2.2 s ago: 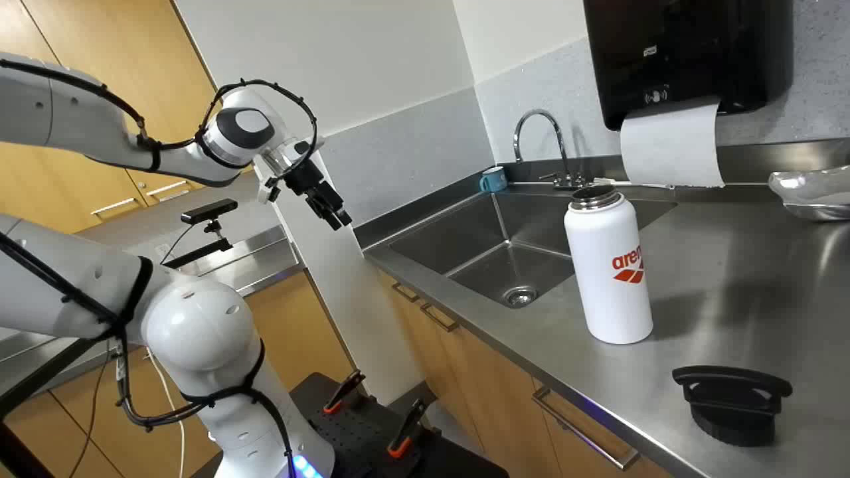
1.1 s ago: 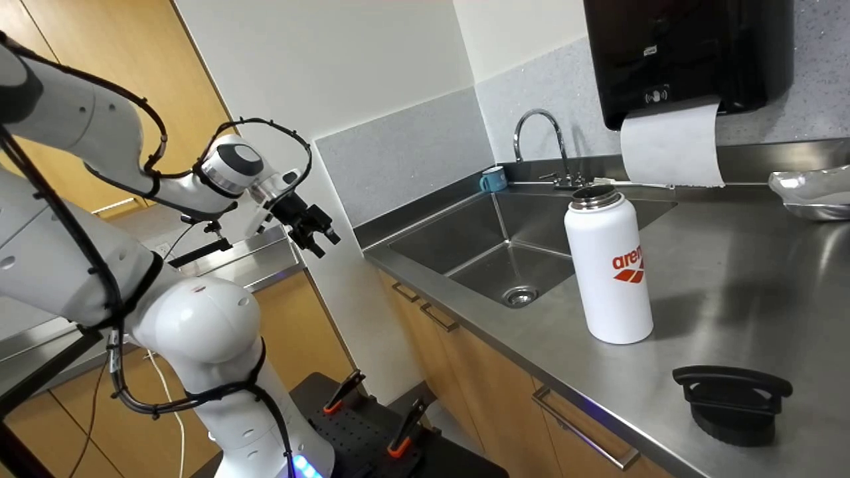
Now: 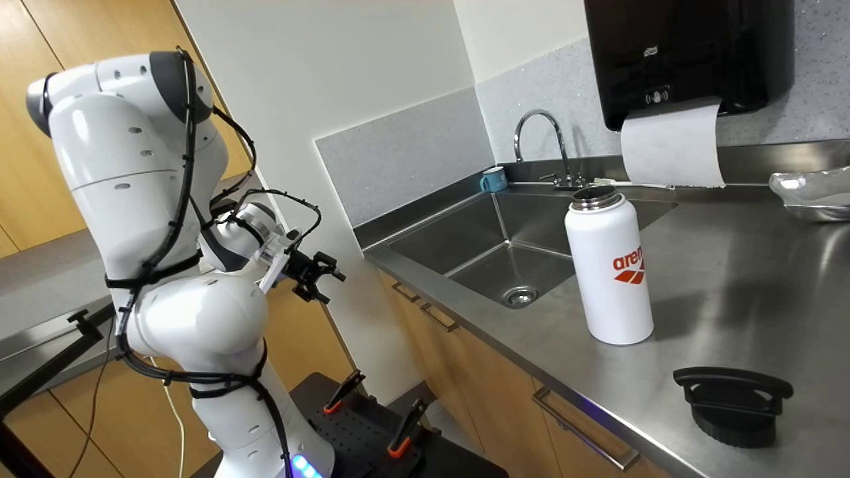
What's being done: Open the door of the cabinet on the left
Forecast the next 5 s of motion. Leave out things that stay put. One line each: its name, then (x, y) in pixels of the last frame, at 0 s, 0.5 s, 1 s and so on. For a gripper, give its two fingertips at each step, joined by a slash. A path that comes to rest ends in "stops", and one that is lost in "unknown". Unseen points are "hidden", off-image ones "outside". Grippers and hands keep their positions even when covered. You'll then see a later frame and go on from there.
gripper: (344, 280)/(328, 301) (349, 275)/(340, 299) (356, 289)/(355, 312) (372, 299)/(373, 320) (381, 287)/(384, 309) (388, 274)/(395, 297) (392, 276)/(401, 298) (395, 283)/(403, 305) (400, 283)/(405, 298) stops

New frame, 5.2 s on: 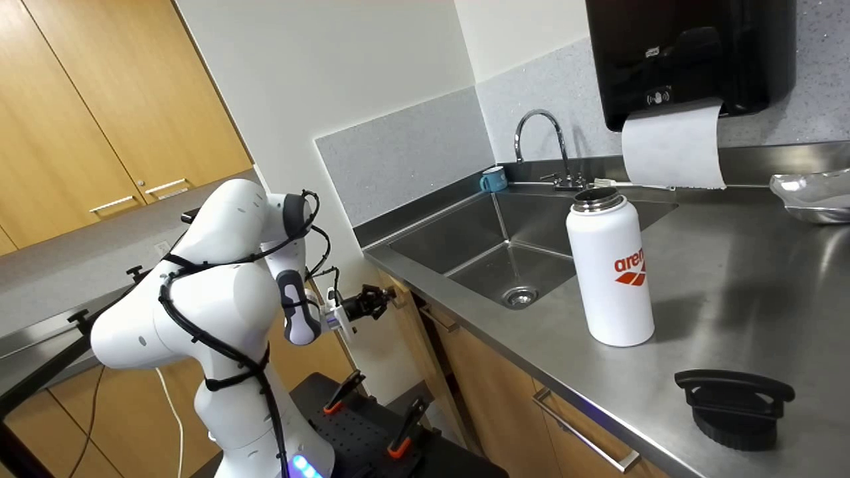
wooden cabinet door: (418, 349) (399, 349) (382, 348) stops
gripper: (395, 292)/(396, 295) (372, 302)/(373, 305) (347, 308)/(348, 312) (341, 306)/(339, 320) (332, 303)/(321, 317) (309, 297)/(291, 308) (292, 284)/(272, 296) (312, 273)/(302, 276) (342, 278)/(341, 278) (352, 290)/(352, 290) (353, 299)/(353, 299)

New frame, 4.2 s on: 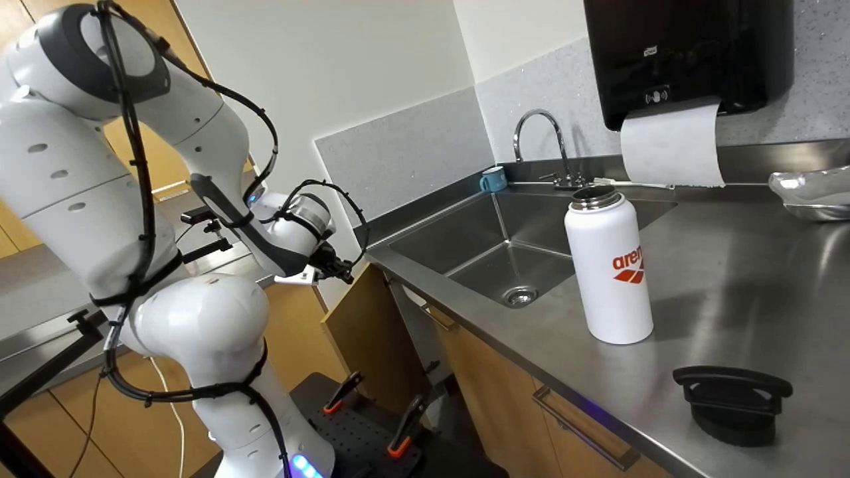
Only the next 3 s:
wooden cabinet door: (377, 347) (377, 347) (376, 347) (371, 346) (357, 345) stops
gripper: (350, 281)/(349, 281) (354, 295)/(353, 295) (352, 300)/(352, 300) (343, 308)/(343, 308) (336, 316)/(335, 316) (306, 307)/(306, 307) (286, 283)/(286, 283)

